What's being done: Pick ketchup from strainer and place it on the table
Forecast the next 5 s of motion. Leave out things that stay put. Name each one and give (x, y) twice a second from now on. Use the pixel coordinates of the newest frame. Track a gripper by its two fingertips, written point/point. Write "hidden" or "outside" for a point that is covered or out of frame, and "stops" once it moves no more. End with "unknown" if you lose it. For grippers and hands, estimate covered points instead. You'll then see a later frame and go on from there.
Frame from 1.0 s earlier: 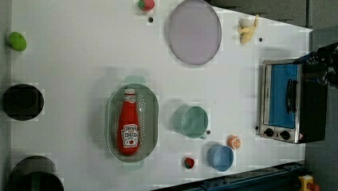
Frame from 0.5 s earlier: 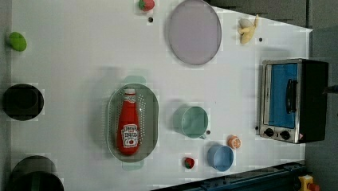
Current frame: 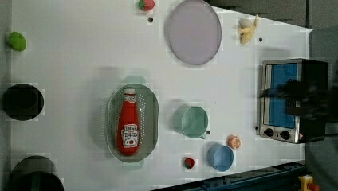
red ketchup bottle: (128, 125) (128, 125) (128, 125) (128, 125) (128, 124) (126, 121) (127, 119) (138, 118) (162, 115) (229, 62) (273, 66)
black robot gripper: (260, 94)/(285, 110) (174, 128)/(203, 136) (129, 140)/(155, 146) (124, 137)/(146, 142) (120, 137)/(140, 140) (117, 132)/(135, 135) (115, 129)/(135, 133) (123, 127)/(147, 132) (145, 125)/(171, 129) (214, 66)/(232, 80) (263, 62)/(278, 79)

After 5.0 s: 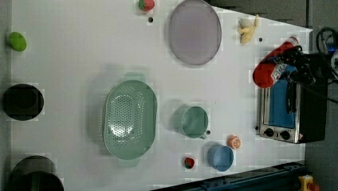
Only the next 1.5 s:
red ketchup bottle: (273, 64) (261, 84) (234, 95) (219, 99)
black robot gripper: (264, 61)/(278, 77) (253, 79)/(267, 95) (227, 92)/(239, 106) (212, 95)/(224, 110)

